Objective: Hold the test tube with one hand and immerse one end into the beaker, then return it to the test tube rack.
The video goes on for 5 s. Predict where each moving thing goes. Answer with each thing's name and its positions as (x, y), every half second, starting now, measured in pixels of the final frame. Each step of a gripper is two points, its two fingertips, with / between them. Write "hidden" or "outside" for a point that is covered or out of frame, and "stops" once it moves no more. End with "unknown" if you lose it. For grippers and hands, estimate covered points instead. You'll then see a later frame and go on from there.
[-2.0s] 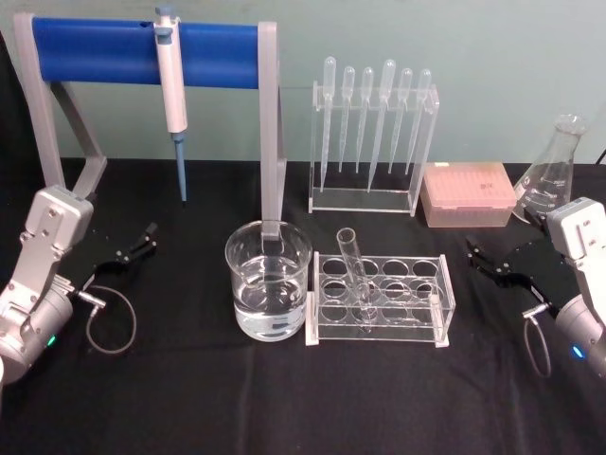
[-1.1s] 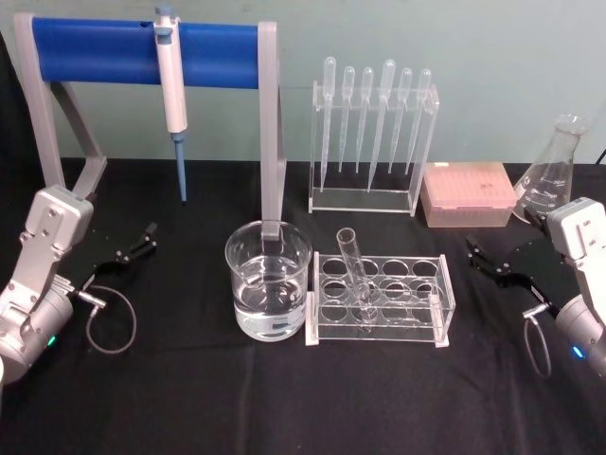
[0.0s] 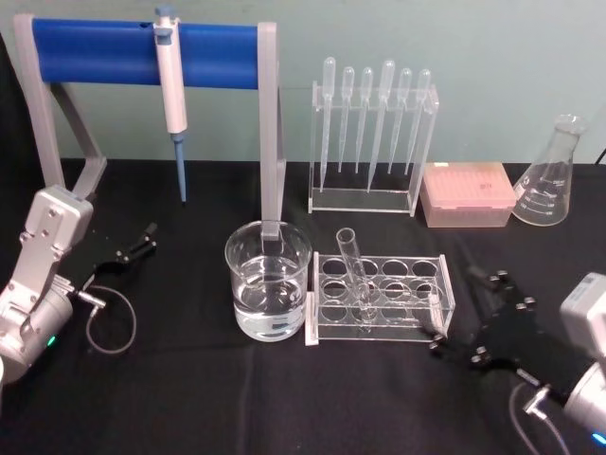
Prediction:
glass test tube: (356, 280) (356, 280) (356, 279) (358, 278) (368, 255) (378, 233) (383, 223) stops
robot's right gripper: (419, 329)/(464, 279) (342, 306)/(381, 249) (330, 286)/(363, 240) (340, 267)/(356, 247) (361, 234)/(373, 223) (377, 196)/(389, 186) (372, 204)/(384, 194) stops

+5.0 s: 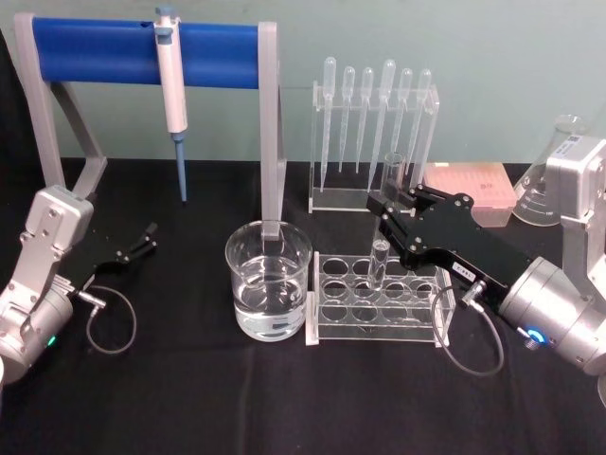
glass test tube: (383, 223) (383, 223) (383, 223) (383, 223) (383, 223) (383, 223) (383, 220) (337, 197) (281, 169) (271, 215) (270, 238)
robot's right gripper: (373, 203)/(385, 193) (373, 203)/(385, 193) (373, 203)/(385, 193) (373, 203)/(385, 193) (373, 203)/(385, 193) (373, 203)/(385, 193) (373, 202)/(384, 192) (329, 154)/(341, 143) (267, 151)/(278, 141) (256, 200)/(266, 189) (256, 223)/(266, 212)

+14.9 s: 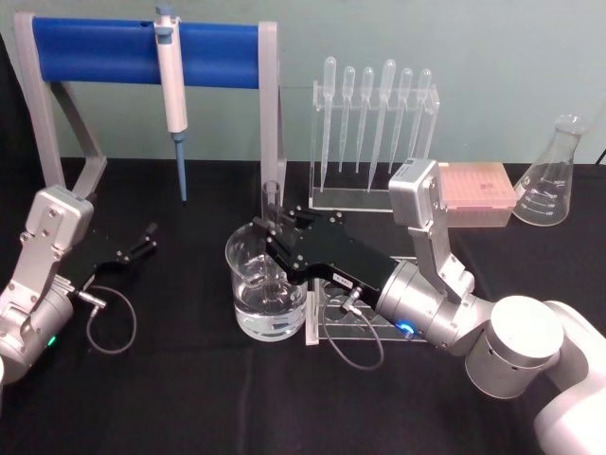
glass test tube: (271, 244) (271, 244) (270, 231) (286, 194) (353, 168) (381, 209) (381, 225) (377, 240) (375, 261) (374, 273) (385, 278)
robot's right gripper: (258, 227)/(268, 217) (258, 228)/(268, 217) (258, 222)/(268, 212) (260, 176)/(270, 164) (345, 151)/(357, 139) (375, 195)/(387, 185) (370, 208)/(381, 198) (365, 223)/(376, 213) (364, 247)/(375, 237) (355, 259)/(374, 241) (384, 302)/(425, 265)

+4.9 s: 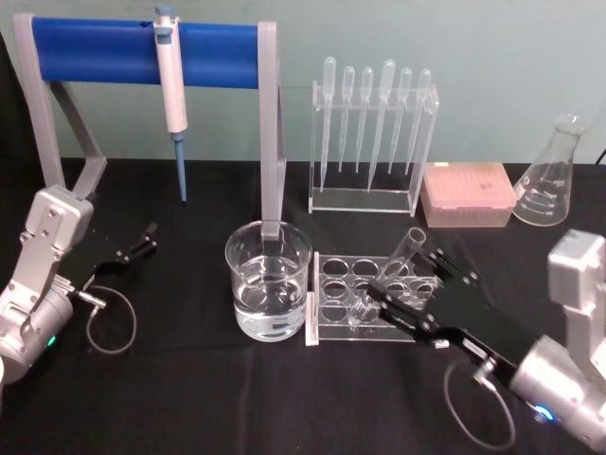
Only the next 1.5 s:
robot's right gripper: (372, 291)/(409, 257) (439, 307)/(491, 271) (489, 264)/(548, 238) (462, 258)/(517, 231)

